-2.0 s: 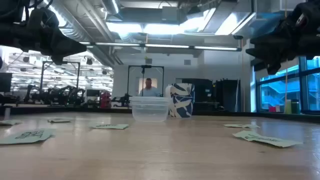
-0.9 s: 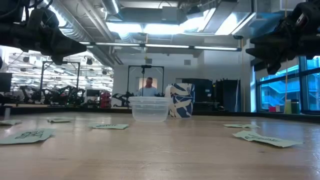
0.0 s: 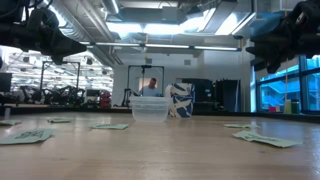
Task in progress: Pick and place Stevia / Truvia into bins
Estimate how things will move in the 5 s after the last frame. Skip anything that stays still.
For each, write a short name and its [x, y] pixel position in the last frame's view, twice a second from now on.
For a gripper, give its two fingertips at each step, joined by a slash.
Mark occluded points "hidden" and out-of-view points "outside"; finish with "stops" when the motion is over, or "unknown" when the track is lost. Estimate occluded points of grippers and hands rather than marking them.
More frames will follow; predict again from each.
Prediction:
green sweetener packet: [241, 126] [241, 126] [241, 126] [241, 126] [241, 126] [241, 126] [241, 126] [243, 126] [244, 125] [228, 109] [181, 58]
robot's right gripper: [249, 39]/[245, 49] [249, 33]/[244, 43] [217, 38]/[219, 47] [228, 75]/[234, 84] [247, 110]/[254, 114] [246, 122]/[256, 125] [250, 129]/[258, 131] [259, 132]/[262, 132] [261, 135]/[261, 135] [232, 101]/[232, 101] [184, 44]/[184, 44]

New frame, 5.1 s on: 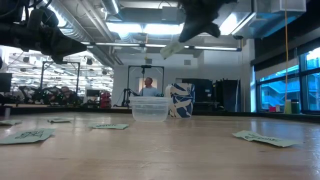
green sweetener packet: [172, 48] [158, 81] [152, 105] [152, 112] [151, 115] stops
robot's right gripper: [179, 43]/[179, 43] [163, 72]/[163, 72] [161, 94]/[161, 94] [159, 93]/[160, 93] [172, 53]/[174, 59] [221, 10]/[214, 24] [256, 63]/[242, 74] [253, 104]/[239, 109] [264, 136]/[248, 138] [251, 125]/[236, 126] [258, 138]/[244, 137]

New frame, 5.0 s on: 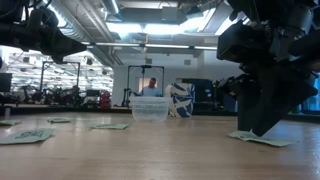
green sweetener packet: [261, 139] [260, 139] [254, 136] [201, 86] [156, 53] [148, 90] [150, 98] [152, 106] [156, 111] stops
robot's left gripper: [86, 48]/[86, 47] [86, 48]/[86, 47] [86, 48]/[86, 47] [86, 47]/[86, 47] [86, 47]/[86, 46] [86, 48]/[86, 47] [86, 48]/[86, 47] [86, 48]/[86, 47] [86, 48]/[86, 47] [87, 35]/[85, 31] [103, 38]/[98, 38]
robot's right gripper: [258, 138]/[244, 137] [254, 137]/[242, 137] [249, 138]/[248, 138] [198, 51]/[198, 51] [161, 52]/[161, 52] [151, 82]/[151, 82] [153, 88]/[153, 88] [152, 92]/[152, 93] [154, 88]/[155, 88] [169, 44]/[173, 47] [203, 43]/[208, 44]

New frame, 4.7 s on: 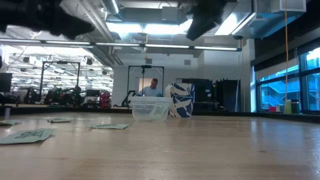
green sweetener packet: [109, 127] [109, 127] [109, 127] [109, 127] [109, 127] [109, 127] [110, 126] [112, 126] [114, 126] [115, 125] [118, 126]
robot's left gripper: [94, 28]/[92, 25] [105, 53]/[98, 55] [114, 79]/[105, 83] [105, 94]/[95, 99] [99, 118]/[88, 125] [95, 122]/[84, 129] [97, 125]/[87, 132] [95, 129]/[90, 132] [100, 132]/[99, 133] [101, 124]/[101, 125] [101, 126]/[101, 126]
robot's right gripper: [188, 39]/[192, 41] [204, 43]/[208, 44] [224, 39]/[227, 39] [231, 36]/[232, 42] [231, 42]/[233, 48] [231, 42]/[233, 48] [231, 42]/[233, 48] [232, 42]/[234, 49] [233, 42]/[234, 49] [233, 40]/[234, 48] [203, 44]/[206, 54]

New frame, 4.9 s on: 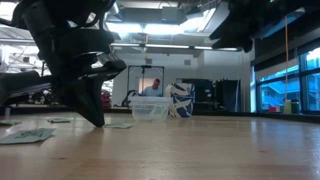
green sweetener packet: [115, 125] [126, 126] [138, 127] [152, 127] [154, 127] [157, 125] [157, 124] [158, 120] [161, 110] [160, 102] [159, 93]
robot's left gripper: [101, 126]/[101, 126] [106, 132]/[106, 132] [123, 131]/[123, 131] [132, 132]/[132, 132] [134, 130]/[134, 130] [139, 127]/[139, 127] [139, 127]/[139, 127] [137, 126]/[137, 126] [124, 94]/[124, 94] [143, 31]/[143, 31] [139, 11]/[139, 11]
robot's right gripper: [209, 39]/[211, 48] [188, 63]/[192, 73] [176, 84]/[184, 96] [174, 115]/[184, 125] [166, 119]/[177, 132] [162, 116]/[172, 129] [166, 121]/[169, 125] [169, 121]/[169, 121] [170, 81]/[170, 81] [177, 49]/[177, 49] [166, 87]/[166, 87]

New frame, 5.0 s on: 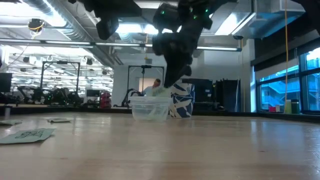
green sweetener packet: [159, 93] [156, 101] [153, 109] [150, 116] stops
green sweetener packet: [59, 120] [59, 120] [59, 120] [63, 121] [78, 122] [93, 123] [111, 125] [135, 128] [148, 128] [145, 127] [143, 127]
robot's left gripper: [139, 11]/[139, 11] [139, 14]/[139, 14] [138, 15]/[138, 15] [71, 84]/[71, 84] [62, 110]/[62, 110] [75, 124]/[75, 124] [113, 131]/[113, 131] [134, 131]/[134, 131] stops
robot's right gripper: [166, 87]/[166, 87] [161, 90]/[161, 91] [159, 89]/[161, 91] [166, 44]/[168, 50] [168, 38]/[170, 44] [182, 42]/[181, 49] [198, 82]/[191, 82] [188, 122]/[177, 115] [163, 136]/[155, 126] [155, 131]/[149, 120] [156, 133]/[153, 129]

